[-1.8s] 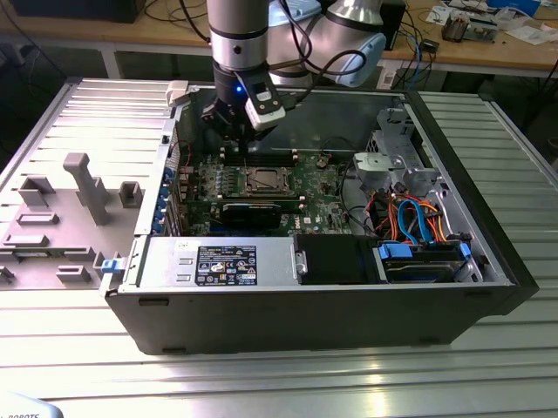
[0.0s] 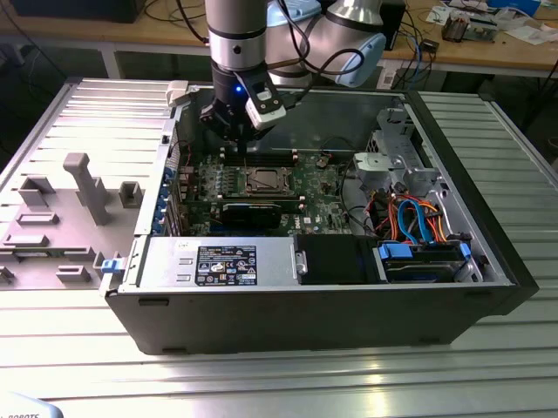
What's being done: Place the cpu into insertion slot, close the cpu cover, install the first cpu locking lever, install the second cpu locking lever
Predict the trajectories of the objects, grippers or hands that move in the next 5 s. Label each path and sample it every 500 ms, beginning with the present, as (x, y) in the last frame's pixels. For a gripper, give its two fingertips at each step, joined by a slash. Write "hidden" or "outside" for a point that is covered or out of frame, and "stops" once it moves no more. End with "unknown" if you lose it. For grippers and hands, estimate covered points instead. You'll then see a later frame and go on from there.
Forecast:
gripper: (243, 155)/(242, 155) (242, 155)/(241, 155) (240, 155)/(240, 155) (238, 154)/(238, 154) (237, 154)/(237, 154) (237, 152)/(236, 152) (236, 149)/(236, 149) stops

